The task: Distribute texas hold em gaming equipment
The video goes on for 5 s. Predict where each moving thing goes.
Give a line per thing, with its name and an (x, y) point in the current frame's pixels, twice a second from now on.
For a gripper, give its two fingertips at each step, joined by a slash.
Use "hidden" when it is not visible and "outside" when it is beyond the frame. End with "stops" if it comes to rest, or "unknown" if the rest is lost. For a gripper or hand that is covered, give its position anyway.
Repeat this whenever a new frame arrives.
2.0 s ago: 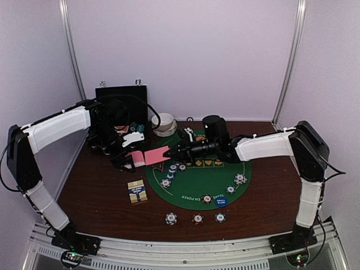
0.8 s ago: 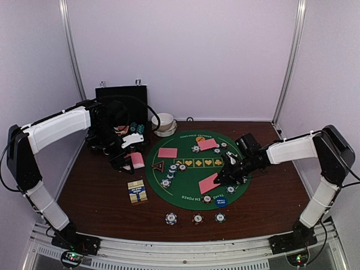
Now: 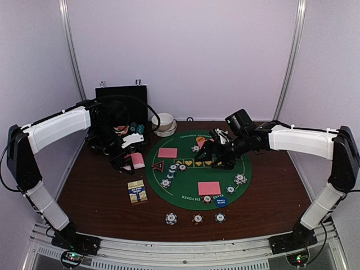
robot's right gripper: (195, 160)/(211, 168) (157, 153)/(171, 162) (147, 152)/(161, 162) (144, 152)/(156, 164) (138, 155)/(149, 168) (130, 156)/(140, 170) (128, 157)/(136, 169) (137, 156)/(143, 165) (141, 150)/(146, 158) (143, 150)/(145, 155) (145, 154)/(145, 154)

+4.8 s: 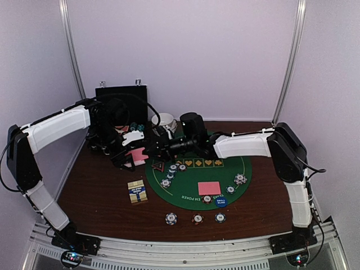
red-backed playing card: (137, 155) (144, 151) (159, 141) (166, 143) (167, 151) (167, 153) (167, 153) (167, 153) (167, 153) hidden hidden
robot's right gripper: (144, 153)/(145, 155) (150, 151)/(150, 151) (170, 136)/(170, 136) (171, 142)/(171, 142) (172, 147)/(175, 149) (171, 141)/(183, 148) (153, 151)/(166, 159) (144, 148)/(155, 157) (137, 149)/(147, 159) (130, 150)/(140, 161) (128, 151)/(137, 162)

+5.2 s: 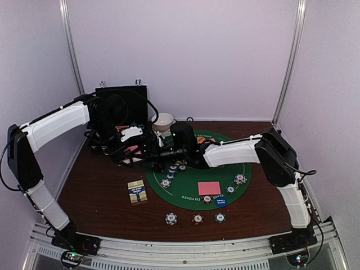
red-backed playing card: (133, 152) (133, 152) (134, 152) (138, 153) (138, 153) (137, 152) (137, 152) (147, 146) (175, 136) (206, 131) (211, 141)
robot's right gripper: (132, 154)/(140, 165) (134, 149)/(140, 161) (132, 149)/(138, 160) (140, 150)/(145, 159) (144, 150)/(147, 155) (145, 150)/(146, 152) (145, 149)/(145, 149) (158, 145)/(158, 145) (184, 134)/(184, 134) (214, 128)/(214, 128) (217, 140)/(217, 140)

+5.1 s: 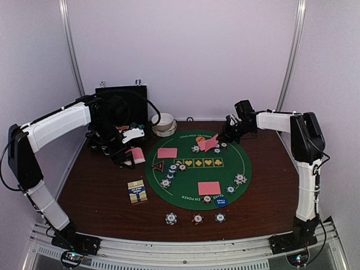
red-backed playing card: (134, 155) (134, 155) (135, 153) (136, 152) (136, 152) (135, 151) (135, 151) (137, 151) (141, 151) (141, 150) (161, 156)
robot's right gripper: (217, 139)/(217, 139) (217, 138)/(222, 141) (194, 133)/(205, 140) (156, 146)/(167, 156) (142, 149)/(152, 160) (134, 150)/(143, 161) (130, 150)/(138, 161) (136, 150)/(142, 159) (142, 148)/(146, 155) (144, 149)/(146, 151) (152, 147)/(152, 147)

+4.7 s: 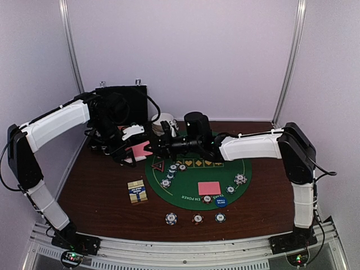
red-backed playing card: (141, 150) (170, 159) (199, 168) (208, 177) (208, 181) (208, 185) stops
robot's right gripper: (145, 149)/(145, 149) (162, 145)/(162, 145) (206, 160)/(206, 160) (212, 176)/(212, 176) (214, 177)/(220, 180) (191, 154)/(206, 159) (153, 153)/(165, 162) (139, 149)/(148, 161) (132, 152)/(139, 163) (136, 151)/(142, 161) (143, 149)/(146, 156)

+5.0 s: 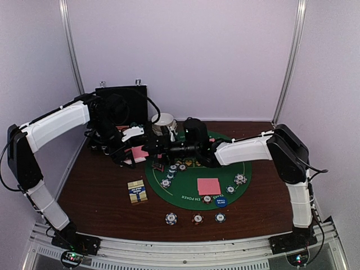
red-backed face card: (138, 152) (137, 152) (136, 152) (135, 152) (143, 150) (163, 147) (184, 145) hidden hidden hidden hidden
robot's left gripper: (132, 157)/(134, 167) (132, 156)/(134, 167) (131, 157)/(133, 168) (131, 157)/(133, 168) (130, 157)/(132, 169) (129, 158)/(131, 170) (128, 159)/(130, 170) stops
robot's right gripper: (143, 149)/(147, 156) (144, 148)/(146, 152) (143, 147)/(144, 149) (141, 148)/(143, 152) (143, 150)/(143, 150) (166, 147)/(166, 147) (192, 137)/(192, 137) (195, 150)/(195, 150) (194, 167)/(194, 167) (196, 179)/(197, 161) (201, 149)/(215, 137)

